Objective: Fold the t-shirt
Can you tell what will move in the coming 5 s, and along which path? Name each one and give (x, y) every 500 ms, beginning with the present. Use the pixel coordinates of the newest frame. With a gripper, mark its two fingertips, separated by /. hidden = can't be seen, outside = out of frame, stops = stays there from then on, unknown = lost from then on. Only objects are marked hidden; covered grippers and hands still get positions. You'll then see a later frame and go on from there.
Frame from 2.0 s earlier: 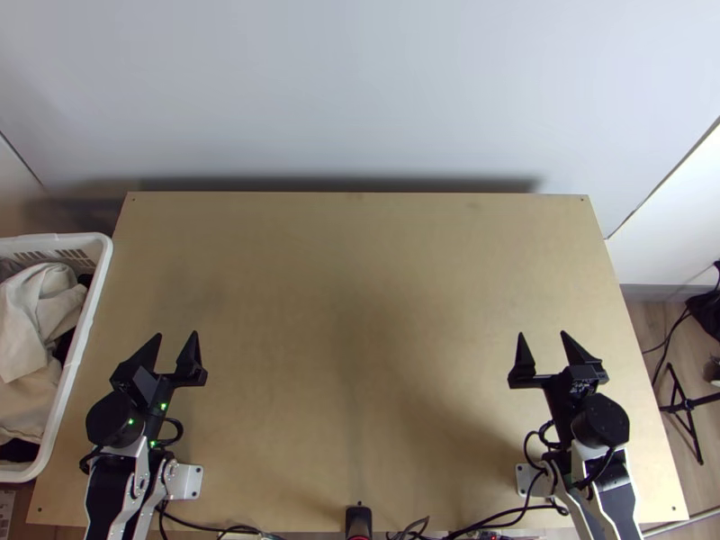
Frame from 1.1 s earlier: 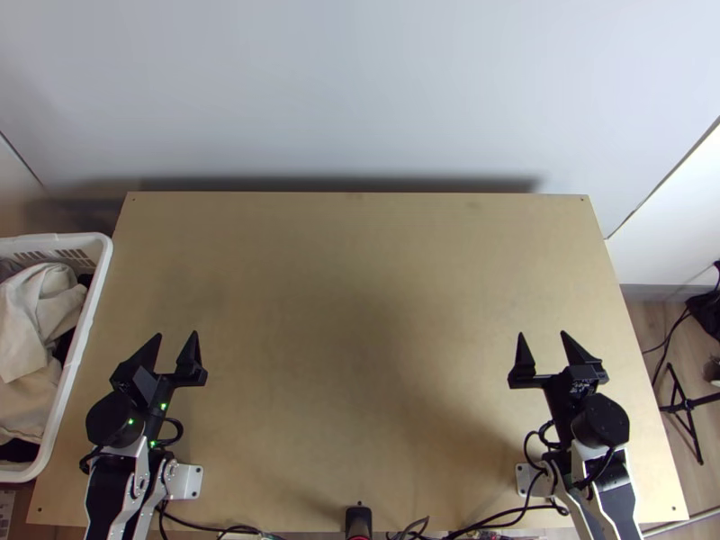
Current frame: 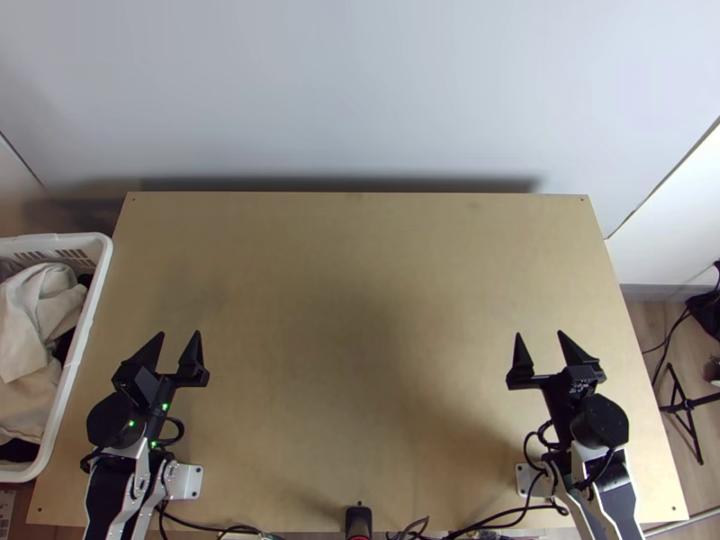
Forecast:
robot's left gripper: (168, 335)/(205, 335) (152, 336)/(192, 334) (157, 336)/(196, 335) (139, 308)/(182, 307) (82, 207)/(129, 188) (101, 225)/(147, 209) (102, 239)/(148, 224) (45, 269)/(86, 247) (13, 302)/(49, 277) (1, 316)/(35, 293) (8, 322)/(33, 304)
robot's right gripper: (513, 334)/(558, 330) (510, 334)/(554, 330) (501, 337)/(544, 329) (538, 288)/(590, 280) (525, 152)/(584, 152) (473, 167)/(525, 170) (480, 173)/(532, 178) (475, 187)/(526, 189) (477, 201)/(529, 202) (487, 208)/(540, 209) (497, 218)/(550, 219)

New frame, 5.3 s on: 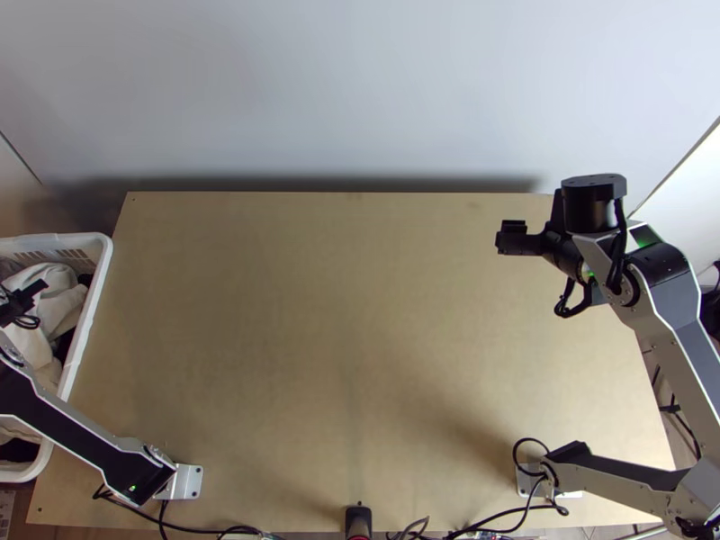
white t-shirt with orange print: (33, 324) (50, 314) (68, 303) (85, 293) (145, 300) (207, 307) (273, 310) (339, 313) stops
robot's left gripper: (22, 310)/(24, 308) (25, 295)/(25, 295) (35, 254)/(35, 254) (120, 212)/(120, 212) (223, 204)/(223, 204) (342, 241)/(342, 241) (440, 280)/(440, 280) (509, 297)/(509, 297) (494, 275)/(530, 287) (409, 207)/(453, 211) (260, 183)/(305, 178)
robot's right gripper: (504, 226)/(557, 227) (509, 231)/(562, 233) (513, 233)/(566, 235) (525, 245)/(578, 249) (536, 270)/(589, 275) (538, 301)/(589, 304) (545, 324)/(595, 328) (558, 347)/(606, 352) (558, 359)/(609, 364) (538, 362)/(584, 365) (474, 357)/(511, 360)

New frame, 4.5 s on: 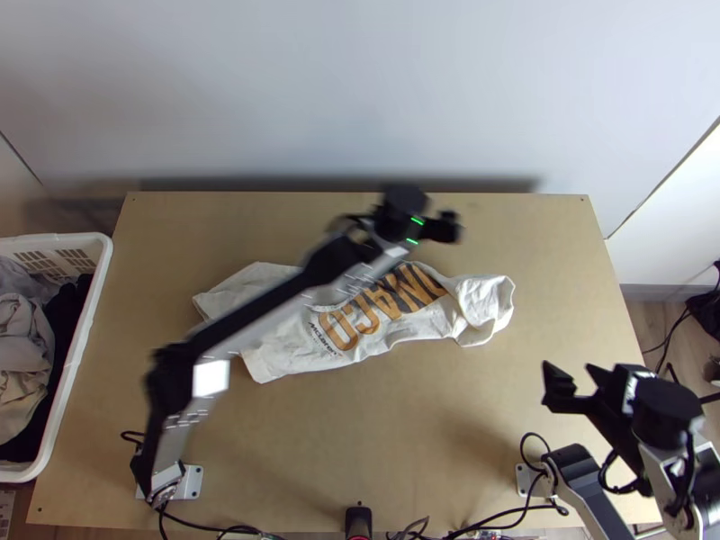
robot's left gripper: (409, 207)/(453, 211) (260, 183)/(305, 178) (195, 210)/(241, 203) (192, 250)/(236, 250) (177, 262)/(221, 260) (178, 269)/(220, 267) (183, 268)/(225, 265) (192, 267)/(233, 264) (194, 271)/(234, 269) (227, 279)/(265, 281) (304, 325)/(338, 345)
robot's right gripper: (538, 362)/(584, 365) (474, 357)/(511, 360) (424, 358)/(458, 364) (396, 345)/(430, 353) (378, 338)/(411, 345) (379, 327)/(397, 331) (388, 320)/(391, 321) (402, 315)/(403, 316) (426, 289)/(426, 289) stops

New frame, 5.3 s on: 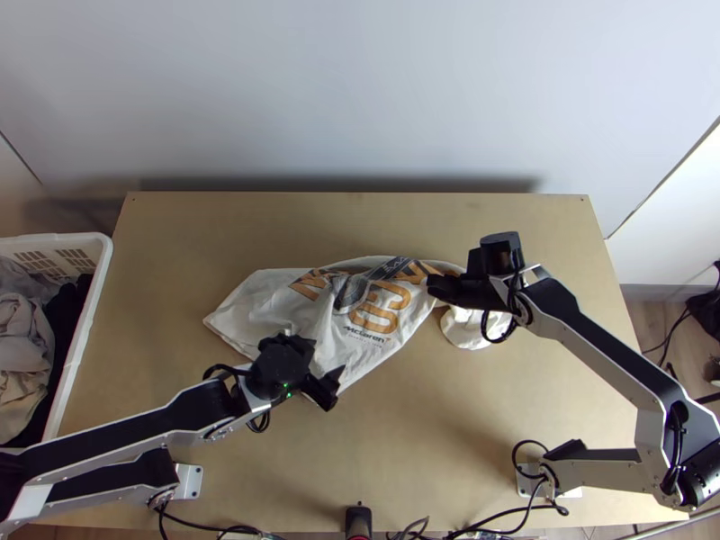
white t-shirt with orange print: (351, 314) (356, 313) (356, 313) (358, 313) (358, 313) (358, 313) (358, 310) (385, 290) (475, 228) (528, 185) (499, 207)
robot's left gripper: (316, 345)/(346, 372) (320, 363)/(345, 397) (324, 368)/(348, 402) (317, 362)/(342, 396) (315, 361)/(341, 395) (310, 355)/(336, 387) (306, 350)/(334, 381) (303, 341)/(332, 369) (295, 334)/(326, 361) (280, 317)/(316, 340) (276, 285)/(315, 301)
robot's right gripper: (427, 289)/(428, 289) (434, 285)/(434, 285) (423, 307)/(455, 317) (488, 296)/(521, 309) (496, 311)/(529, 321) (489, 306)/(519, 316) (499, 287)/(500, 287) (513, 200)/(513, 200) (579, 69)/(580, 69) outside outside

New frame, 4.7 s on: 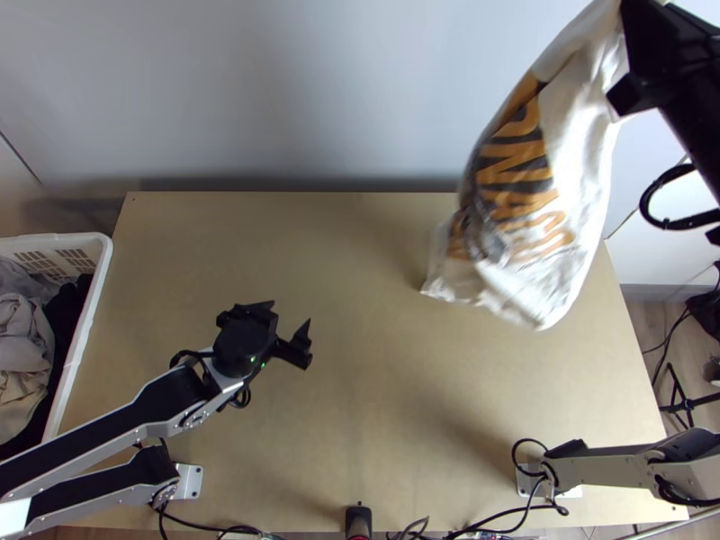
white t-shirt with orange print: (530, 179) (479, 225) (523, 237) (519, 236) (509, 233) (522, 231) (520, 229) stops
robot's left gripper: (275, 303)/(313, 322) (295, 286)/(333, 303) (345, 333)/(376, 349) (354, 342)/(382, 356) (364, 335)/(393, 349) (369, 336)/(398, 353) (370, 338)/(399, 360) (363, 350)/(391, 374) (356, 349)/(380, 383) (357, 345)/(380, 381) (360, 341)/(383, 376)
robot's right gripper: outside outside (638, 22)/(639, 22) (630, 26)/(631, 25) (639, 25)/(640, 25) (641, 22)/(642, 21) stops

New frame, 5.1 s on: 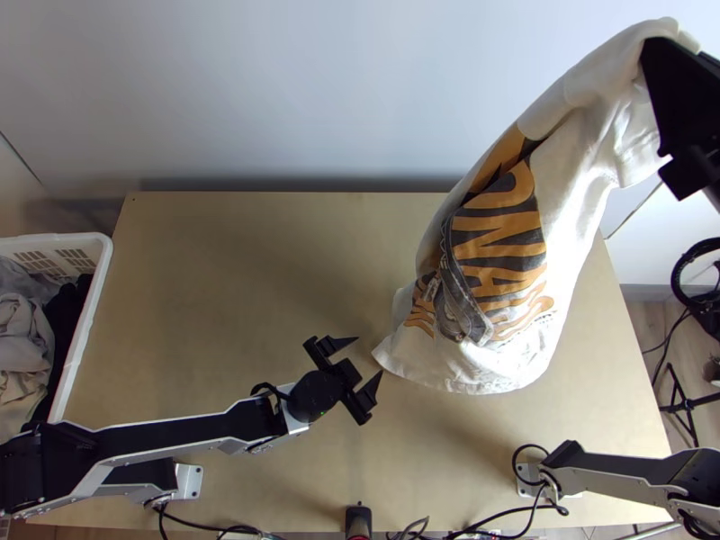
white t-shirt with orange print: (518, 225) (514, 226) (513, 227) (513, 227) (499, 220) (483, 221) (455, 236) (428, 266) (438, 282) (460, 288) (469, 290)
robot's left gripper: (360, 340)/(384, 375) (366, 340)/(395, 375) (386, 359)/(413, 399) (412, 377)/(438, 423) (451, 369)/(481, 415) (475, 358)/(505, 403) (411, 321)/(444, 357) (385, 310)/(417, 345) (386, 313)/(415, 348) (402, 334)/(428, 374) (415, 384)/(428, 430)
robot's right gripper: (638, 19)/(639, 19) (625, 24)/(626, 24) (624, 32)/(625, 32) (623, 30)/(624, 30) (597, 8)/(598, 8) (545, 16)/(546, 16) (520, 38)/(521, 37) (438, 138)/(439, 137) (538, 157)/(539, 157) (599, 191)/(599, 192) (613, 195)/(613, 195)

